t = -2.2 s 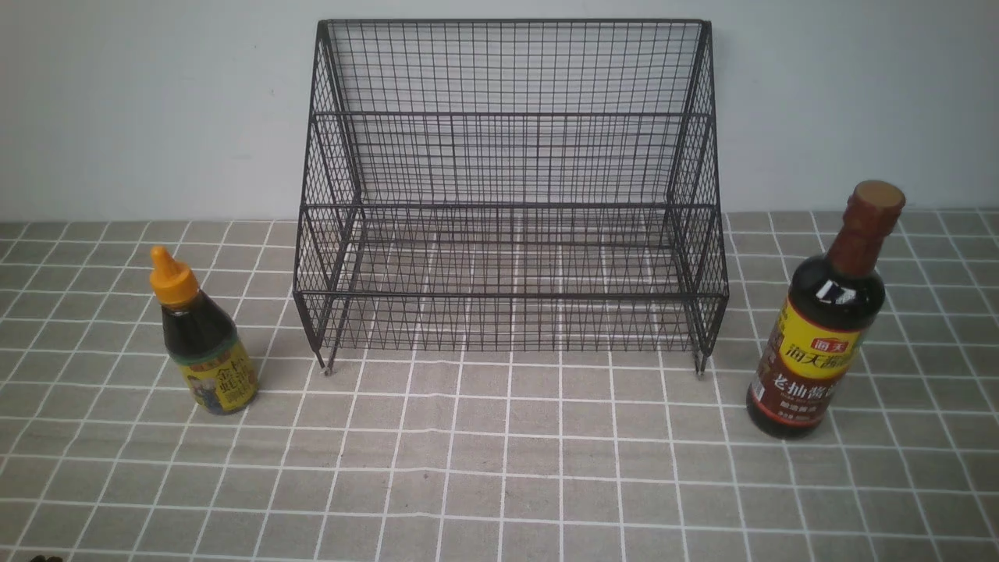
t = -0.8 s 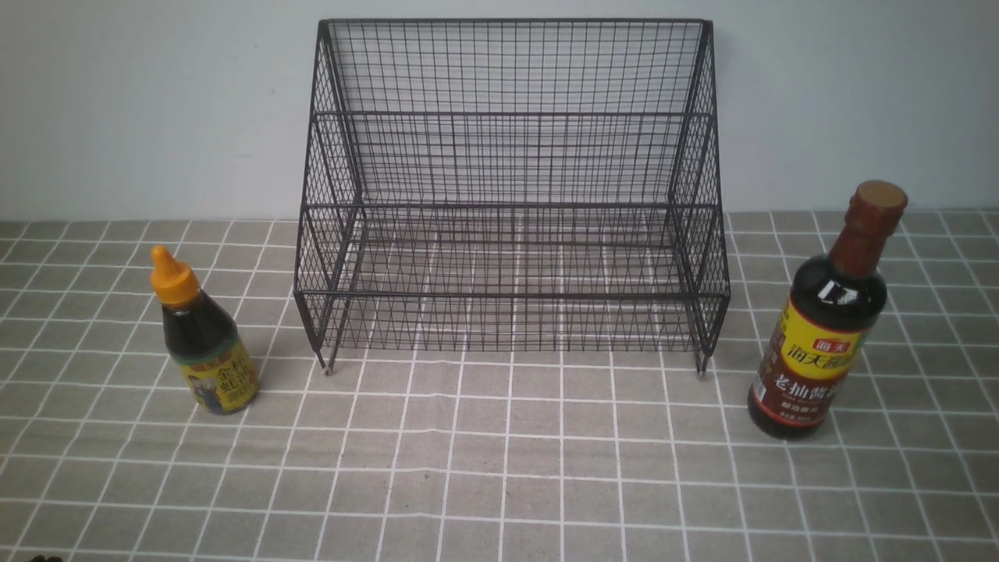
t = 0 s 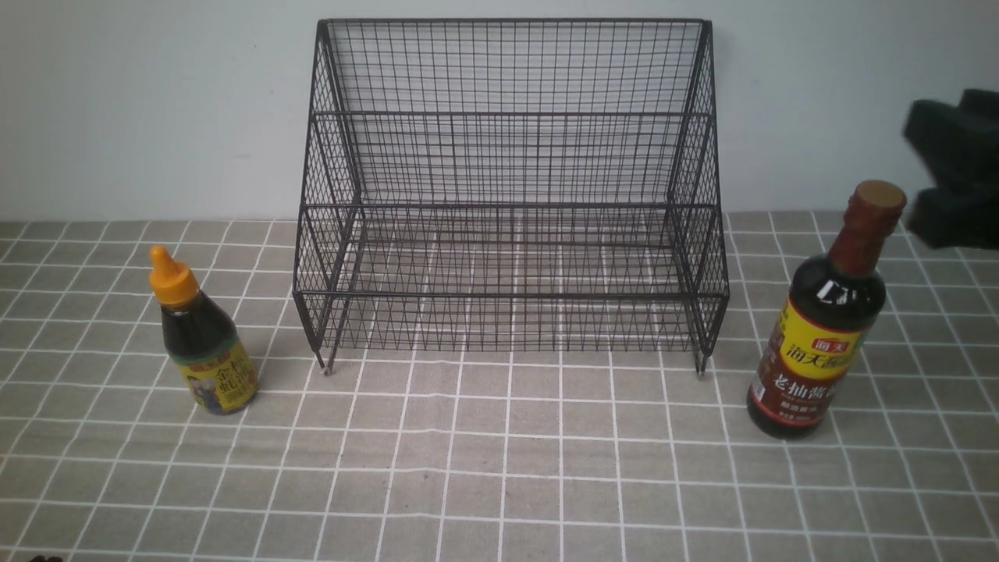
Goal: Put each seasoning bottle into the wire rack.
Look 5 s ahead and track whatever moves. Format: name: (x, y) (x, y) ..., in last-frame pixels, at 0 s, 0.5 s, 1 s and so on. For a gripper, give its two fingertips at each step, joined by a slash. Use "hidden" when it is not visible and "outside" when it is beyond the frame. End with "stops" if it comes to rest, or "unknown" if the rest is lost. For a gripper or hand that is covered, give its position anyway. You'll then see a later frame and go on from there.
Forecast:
tall dark soy sauce bottle: (821, 318) (822, 318) (843, 288) (869, 153) (692, 150) (650, 205) (648, 217) stops
robot's left gripper: outside outside outside outside outside outside outside outside outside outside (31, 285)/(78, 283)
robot's right gripper: (915, 119)/(962, 109) (833, 186)/(923, 172) (834, 226)/(872, 217) outside (641, 18)/(679, 4) (615, 127)/(648, 116) (687, 113)/(763, 91) outside outside outside outside

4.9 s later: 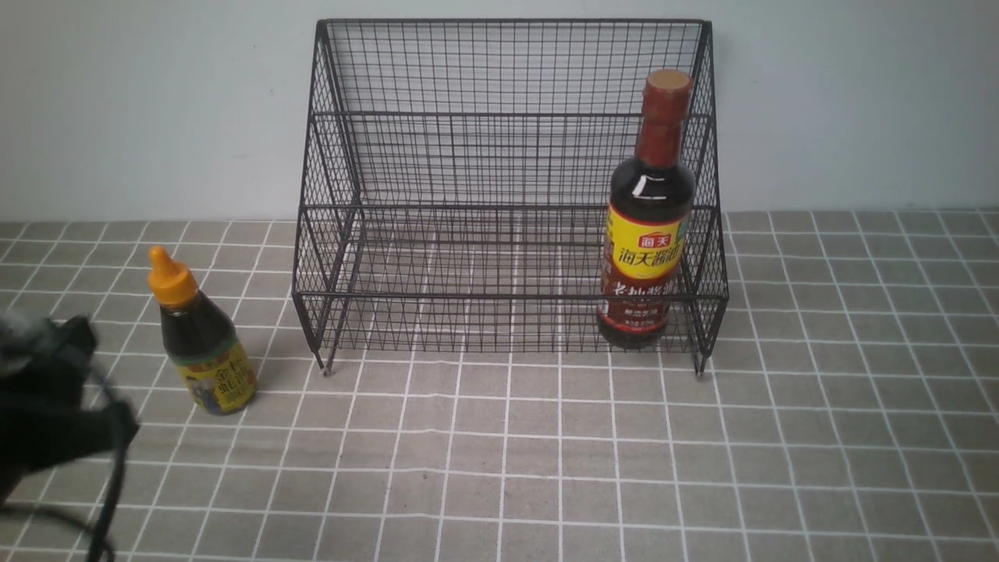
small sauce bottle with orange cap: (203, 337) (203, 337) (203, 337) (262, 307) (321, 276) (369, 253) stops
robot's left gripper: (9, 305)/(40, 304) (93, 245)/(173, 239) (149, 259)/(190, 255) (102, 29)/(156, 32) (309, 72)/(351, 78) (342, 158)/(379, 162) (264, 150)/(327, 156) (5, 109)/(5, 109) outside outside outside

